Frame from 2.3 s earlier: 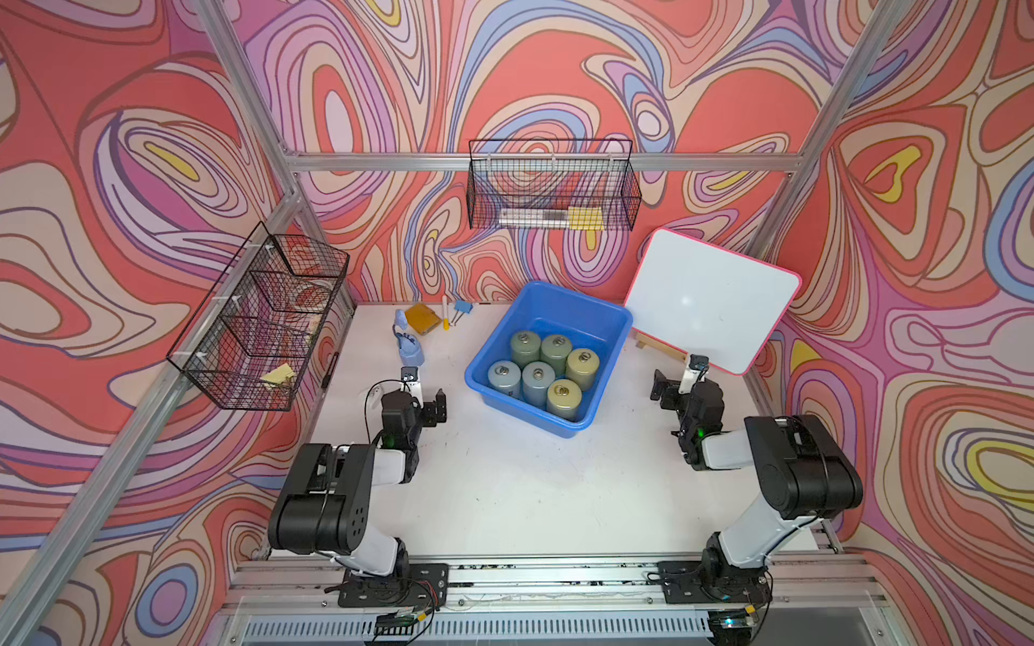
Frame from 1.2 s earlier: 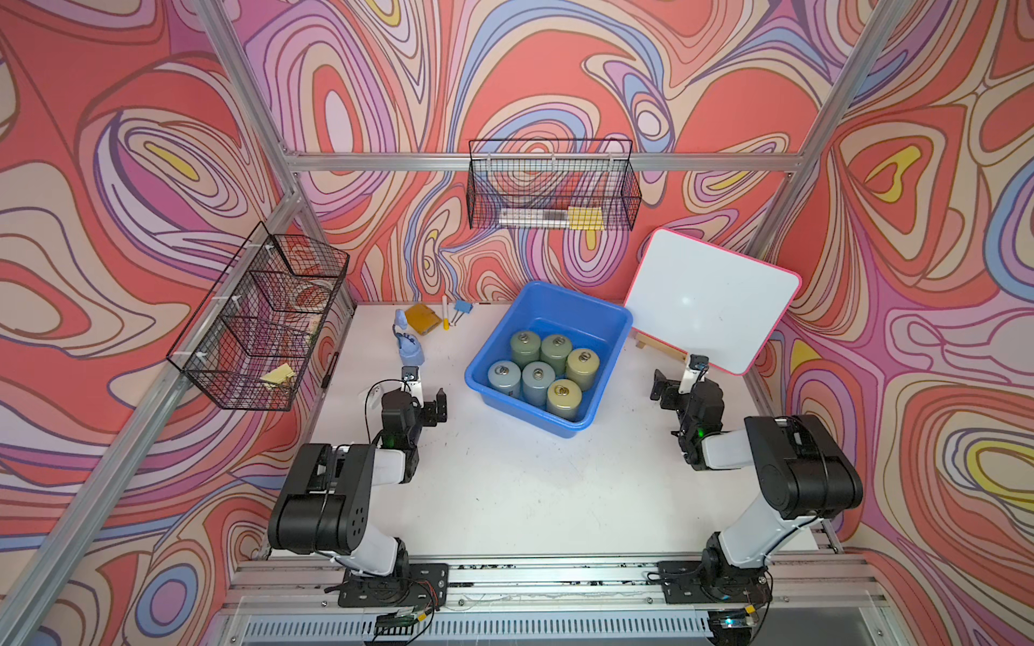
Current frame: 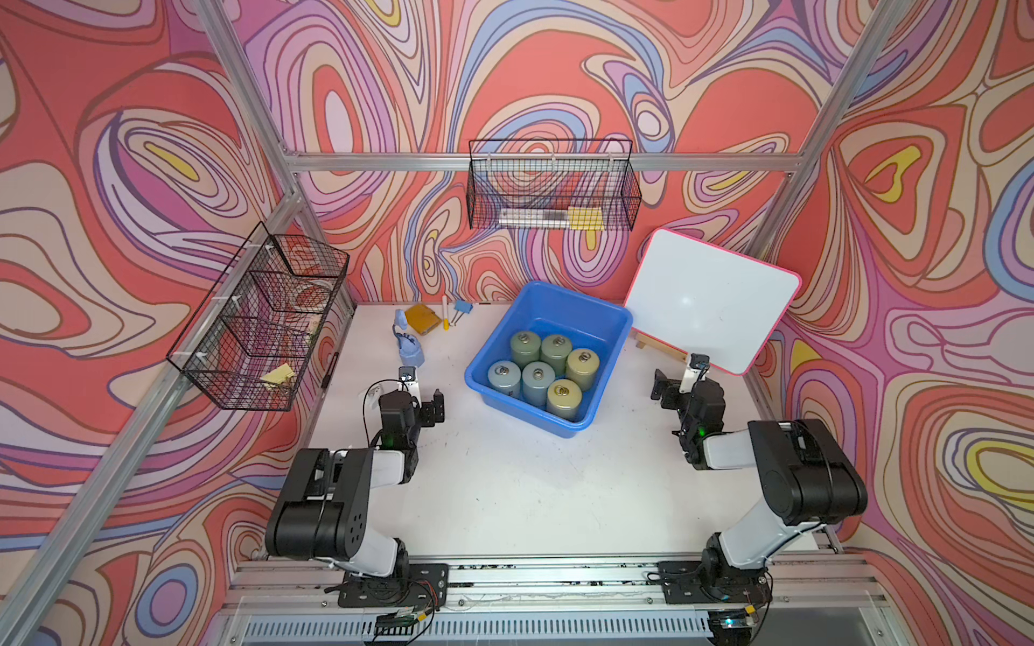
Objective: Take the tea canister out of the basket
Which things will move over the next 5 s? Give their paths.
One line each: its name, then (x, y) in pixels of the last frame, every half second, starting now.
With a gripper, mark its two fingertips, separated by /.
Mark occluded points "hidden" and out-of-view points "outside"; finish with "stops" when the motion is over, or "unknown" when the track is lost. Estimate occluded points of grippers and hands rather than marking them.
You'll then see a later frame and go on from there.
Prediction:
robot's left gripper: (399, 392)/(438, 391) (378, 356)/(419, 345) (432, 368)/(461, 355) (456, 370)/(485, 357) (463, 375)/(493, 363) (471, 375)/(501, 366) (475, 388)/(507, 381) (481, 399)/(513, 392) (477, 396)/(511, 391) (446, 391)/(484, 384) (446, 403)/(484, 399)
robot's right gripper: (657, 372)/(696, 376) (657, 336)/(691, 345) (614, 359)/(638, 373) (592, 363)/(619, 379) (589, 350)/(616, 366) (586, 344)/(613, 359) (580, 340)/(608, 354) (571, 330)/(599, 342) (576, 331)/(609, 339) (576, 341)/(613, 342) (560, 352)/(590, 333)

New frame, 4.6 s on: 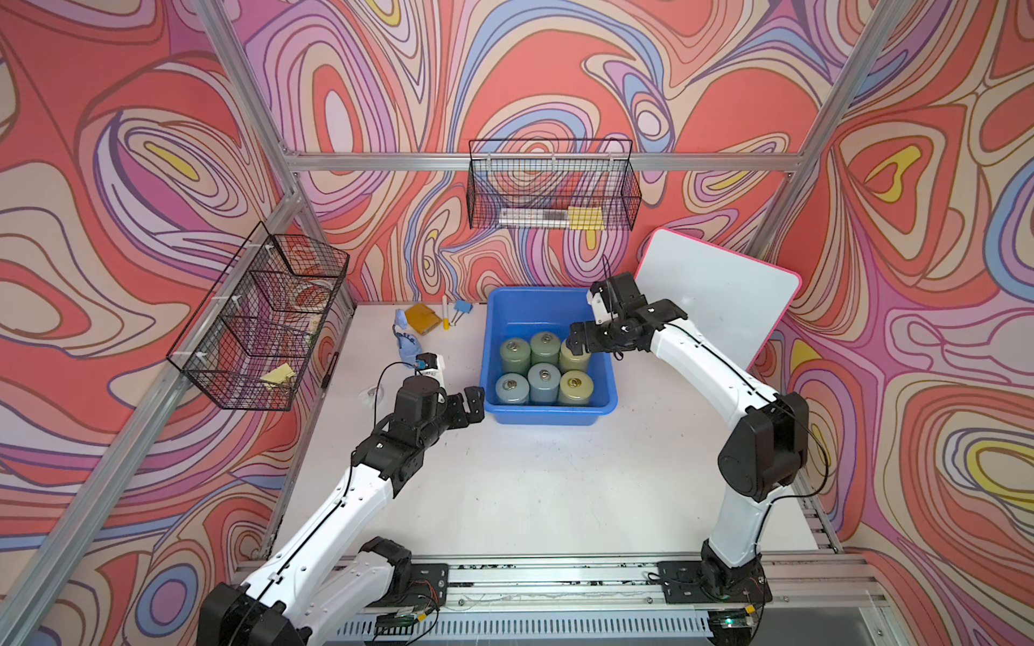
robot's right gripper: (569, 344)/(606, 341) (559, 354)/(587, 333) (560, 358)/(583, 333) (565, 359)/(588, 336) (562, 360)/(584, 339) (559, 364)/(584, 344) (559, 363)/(584, 345) (560, 363)/(582, 348) (560, 361)/(583, 346) (565, 350)/(590, 335) (563, 343)/(589, 328)

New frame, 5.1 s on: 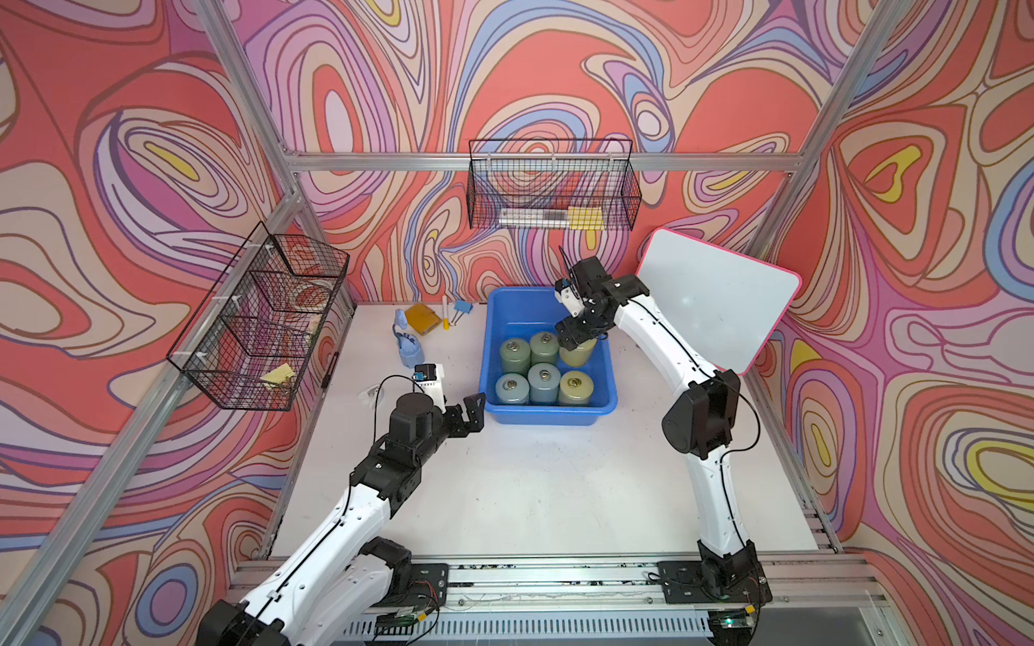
yellow tea canister: (577, 346) (576, 347) (575, 359) (569, 387) (546, 419) (523, 450) (503, 475) stops
robot's left gripper: (446, 398)/(483, 396) (446, 398)/(483, 396) (445, 398)/(483, 396) (442, 402)/(480, 399) (430, 404)/(469, 399) (407, 412)/(448, 401) (397, 415)/(438, 402) (398, 416)/(439, 402) (398, 416)/(439, 402) (411, 412)/(452, 402) (461, 392)/(496, 390)
robot's right gripper: (562, 342)/(589, 328) (561, 344)/(587, 329) (560, 349)/(587, 333) (554, 386)/(584, 365) (539, 444)/(567, 418) (496, 474)/(522, 445) (485, 473)/(510, 445) (483, 475)/(507, 447) (479, 479)/(508, 446) (474, 461)/(506, 428) (529, 370)/(566, 354)

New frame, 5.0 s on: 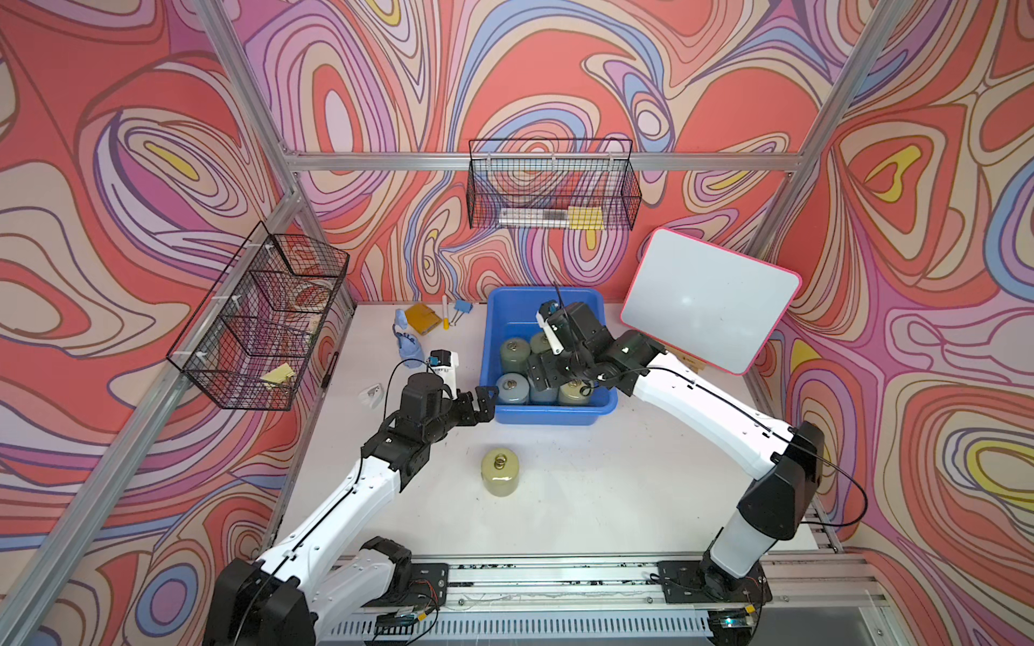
green tea canister: (545, 350) (545, 350) (545, 350) (545, 350) (545, 350) (545, 350) (545, 350) (545, 350) (548, 348) (557, 340) (570, 331)
robot's right gripper: (529, 370)/(566, 354) (552, 351)/(583, 344) (541, 347)/(572, 337) (539, 352)/(568, 338) (536, 352)/(565, 339) (534, 354)/(561, 343) (536, 349)/(562, 339) (534, 347)/(560, 338) (536, 347)/(562, 338) (544, 337)/(572, 328) (557, 334)/(587, 323)

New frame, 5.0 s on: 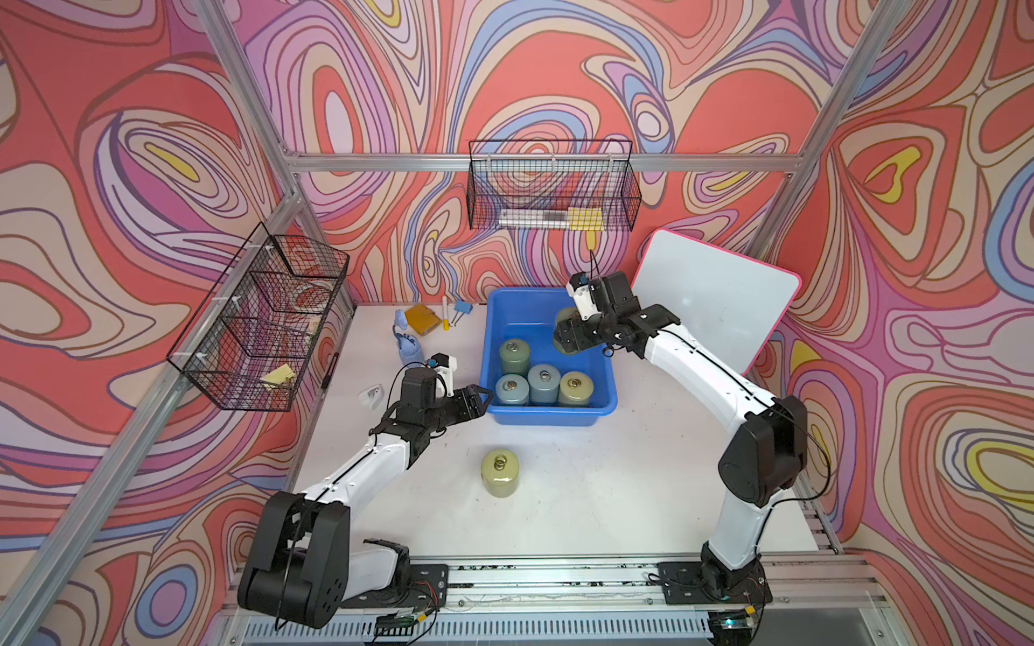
green tea canister: (570, 331) (562, 375) (557, 447) (522, 507) (502, 523) stops
robot's left gripper: (472, 400)/(492, 394) (462, 394)/(487, 388) (436, 393)/(468, 385) (421, 403)/(457, 392) (410, 406)/(447, 393) (410, 406)/(447, 393) (410, 406)/(447, 393) (416, 405)/(453, 394) (453, 403)/(485, 397) (468, 396)/(493, 390) (469, 402)/(490, 396)
robot's right gripper: (557, 334)/(587, 323) (549, 386)/(579, 367) (548, 459)/(574, 431) (514, 525)/(536, 488) (493, 544)/(516, 507) (489, 546)/(511, 510) (486, 551)/(511, 512) (490, 552)/(516, 511) (518, 487)/(554, 455) (534, 398)/(573, 382) (514, 370)/(549, 356)

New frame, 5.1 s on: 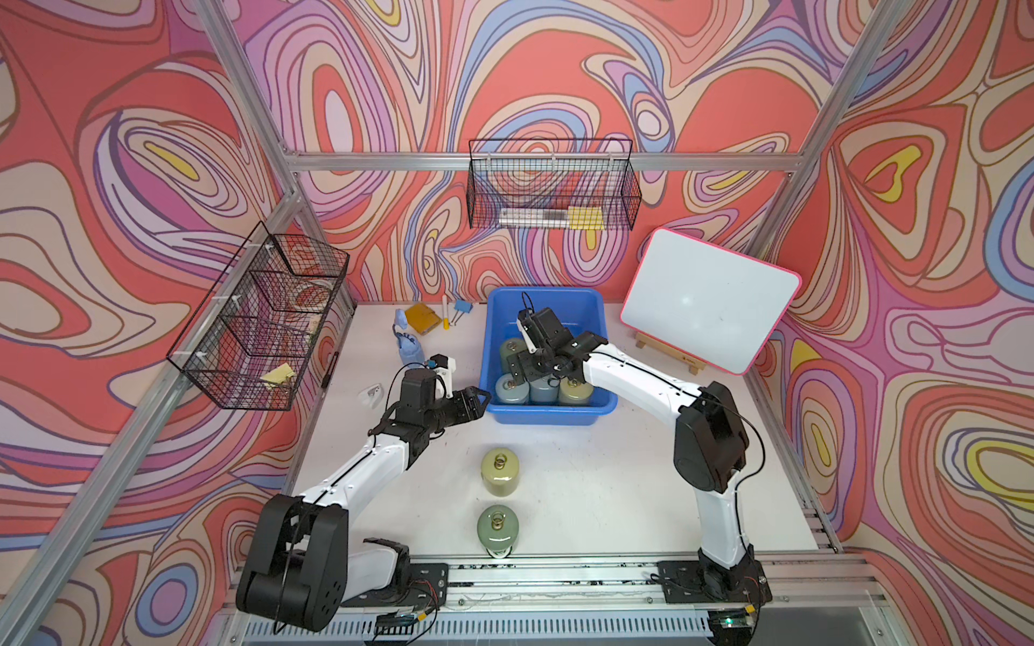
green tea canister: (515, 355) (515, 355) (515, 355) (515, 355) (515, 355) (516, 353) (522, 333) (541, 361) (549, 410) (558, 449) (553, 475)
robot's right gripper: (512, 368)/(547, 354) (505, 359)/(538, 346) (502, 360)/(534, 347) (499, 359)/(529, 348) (501, 358)/(528, 348) (503, 358)/(530, 347) (508, 333)/(537, 322) (528, 358)/(558, 343) (534, 424)/(562, 401) (544, 460)/(571, 435) (535, 508)/(557, 476)

